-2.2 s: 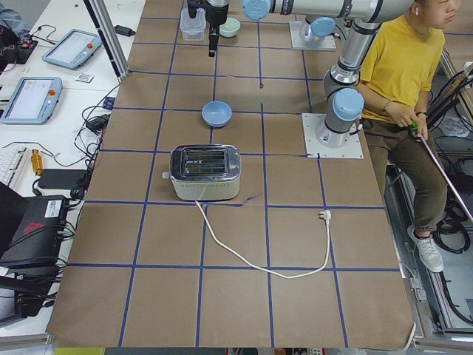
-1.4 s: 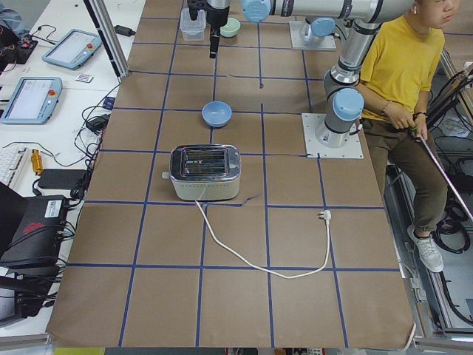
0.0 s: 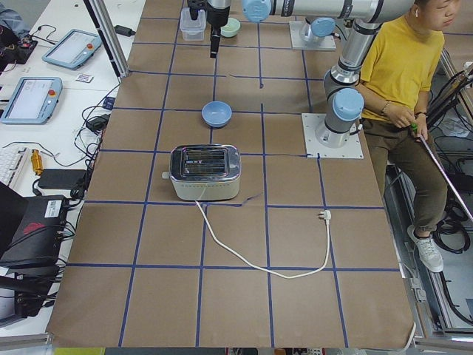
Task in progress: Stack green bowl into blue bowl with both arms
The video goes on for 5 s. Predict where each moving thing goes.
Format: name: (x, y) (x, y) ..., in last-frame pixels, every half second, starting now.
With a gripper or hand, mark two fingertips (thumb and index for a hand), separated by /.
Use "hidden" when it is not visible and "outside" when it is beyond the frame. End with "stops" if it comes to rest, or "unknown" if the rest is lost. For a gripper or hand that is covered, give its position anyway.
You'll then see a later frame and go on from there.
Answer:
blue bowl: (217, 114) (217, 114) (217, 114) (217, 114) (217, 114) (217, 114) (217, 110) (218, 91) (219, 73) (224, 71) (227, 70)
metal stick with green handle: (444, 175) (444, 175) (444, 175) (444, 175) (444, 176) (444, 176) (444, 176) (444, 177) (444, 177) (444, 161) (446, 147)
right gripper: (213, 58)/(214, 54) (213, 59)/(214, 54) (214, 60)/(214, 56) (214, 66)/(214, 61) (215, 89)/(215, 83) (216, 111)/(217, 105) (218, 124)/(218, 117) (219, 105)/(218, 100) (220, 87)/(219, 83) (226, 83)/(226, 80) (228, 81)/(227, 78)
left gripper: outside outside outside outside outside outside outside outside (218, 13)/(220, 10) (216, 20)/(219, 17) (216, 26)/(219, 23)
hand on the right: (416, 133)/(421, 141) (416, 133)/(421, 141) (416, 133)/(421, 141) (415, 133)/(421, 141) (415, 133)/(421, 141) (415, 133)/(421, 141) (415, 133)/(421, 140) (415, 133)/(421, 140) (415, 133)/(421, 139) (414, 126)/(420, 133) (413, 125)/(418, 131)

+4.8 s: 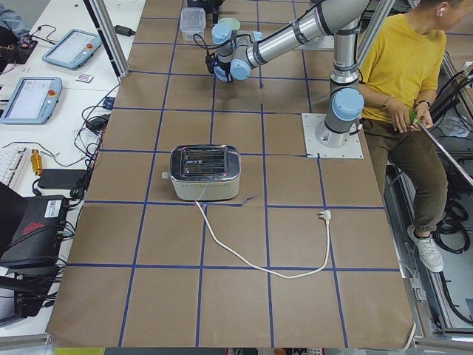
green bowl: (228, 27) (228, 27) (228, 27) (228, 27) hidden hidden (218, 30) (223, 47) (226, 57) (227, 62) (228, 68)
metal stick with green handle: (444, 152) (448, 143) (452, 134) (454, 127) (454, 123) (450, 115) (448, 105) (460, 94) (466, 88) hidden hidden
right gripper: (230, 82)/(229, 79) (226, 80)/(225, 76) (223, 77)/(222, 73) (219, 72)/(218, 68) (214, 63)/(214, 59) stops
left gripper: (215, 24)/(219, 21) (216, 27)/(220, 24) (217, 29)/(220, 27) (216, 28)/(219, 26) (210, 22)/(213, 20) (208, 25)/(210, 23) (209, 36)/(211, 34) (215, 54)/(218, 52) (219, 66)/(221, 63) (218, 70)/(221, 67) (218, 74)/(222, 71)
hand on the left: (409, 121)/(405, 132) (419, 119)/(416, 129) (428, 116)/(427, 126) (434, 114)/(434, 124) (435, 113)/(434, 122) (429, 107)/(429, 116) (426, 99)/(427, 108) (447, 90)/(448, 99) (457, 86)/(458, 94) outside outside
hand on the right: (414, 123)/(419, 129) (413, 127)/(418, 133) (412, 131)/(417, 137) stops

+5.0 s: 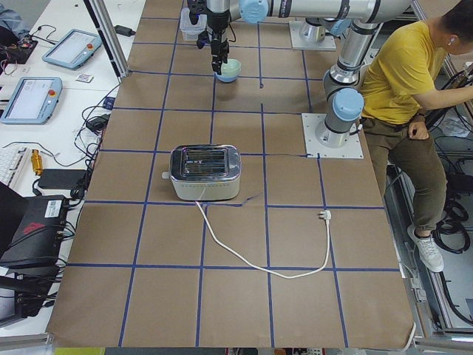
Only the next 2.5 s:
hand on the right: (410, 134)/(415, 138) (410, 134)/(415, 138) (410, 134)/(415, 138) (415, 136)/(421, 141) (420, 137)/(428, 144) (424, 139)/(434, 146)

